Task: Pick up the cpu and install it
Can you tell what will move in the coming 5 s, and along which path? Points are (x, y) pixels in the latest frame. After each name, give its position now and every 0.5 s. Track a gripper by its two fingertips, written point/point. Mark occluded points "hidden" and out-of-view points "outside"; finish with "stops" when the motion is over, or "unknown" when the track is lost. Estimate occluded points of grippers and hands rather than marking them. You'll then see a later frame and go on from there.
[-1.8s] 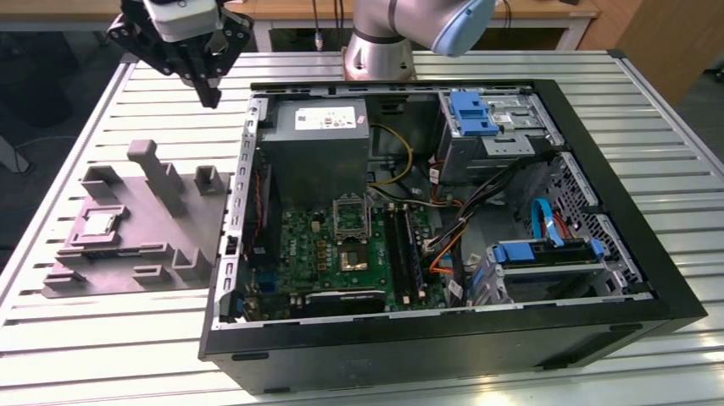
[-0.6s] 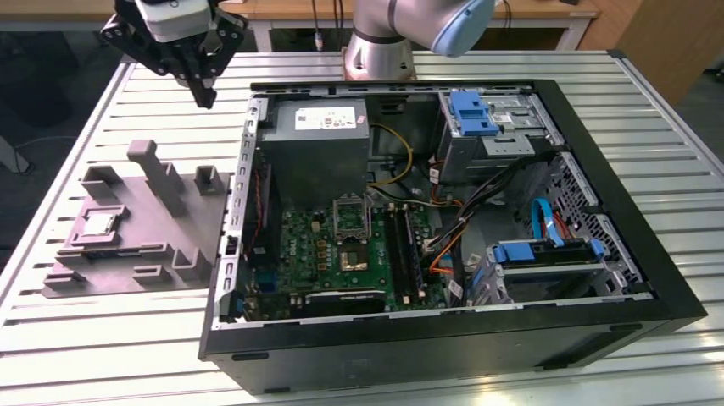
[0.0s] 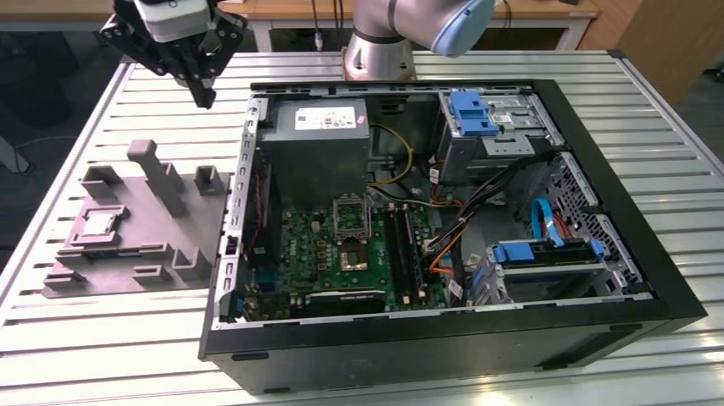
gripper: (208, 108)/(208, 108) (207, 108)/(207, 108) (204, 108)/(204, 108) (199, 109)/(198, 109) (195, 109)/(194, 109) (192, 109)/(192, 109) (190, 109)/(190, 109) stops

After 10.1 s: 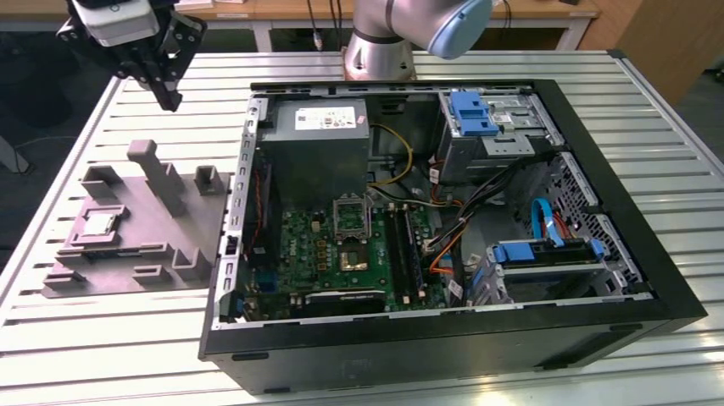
gripper: (174, 111)/(173, 111) (172, 112)/(172, 112) (171, 112)/(170, 112) (169, 112)/(169, 112) (164, 113)/(163, 113) (154, 113)/(154, 113) (138, 114)/(138, 114) (122, 116)/(121, 116) (120, 116)/(119, 116) (116, 116)/(115, 116) (104, 117)/(103, 117)

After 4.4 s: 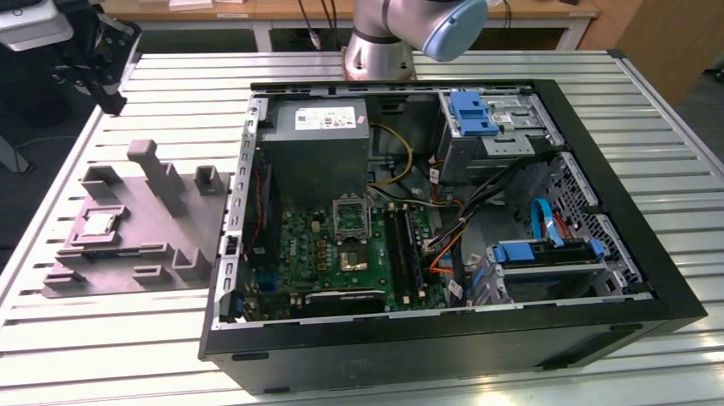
gripper: (117, 116)/(117, 116) (106, 116)/(105, 116) (94, 117)/(93, 117) (86, 118)/(86, 118) (81, 118)/(81, 118) (76, 119)/(76, 119) stops

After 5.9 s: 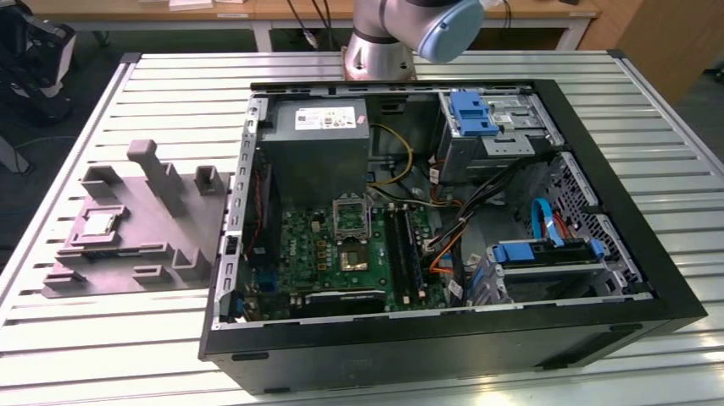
gripper: (60, 120)/(59, 120) (42, 121)/(41, 121) (26, 121)/(26, 121) (12, 122)/(12, 122) (7, 122)/(7, 122) (4, 122)/(4, 122) (4, 122)/(3, 122) (4, 122)/(2, 122) (12, 122)/outside (19, 121)/outside (25, 119)/outside

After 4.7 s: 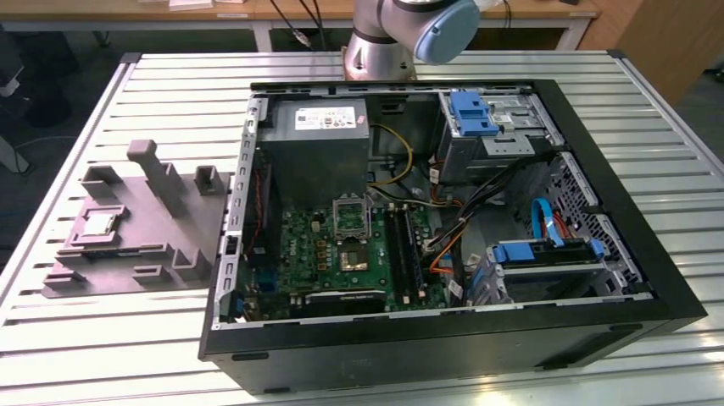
gripper: (23, 120)/outside (26, 119)/outside (26, 120)/outside (26, 119)/outside (26, 119)/outside (25, 120)/outside (24, 121)/outside (25, 123)/outside (26, 130)/outside (31, 135)/outside (32, 135)/outside

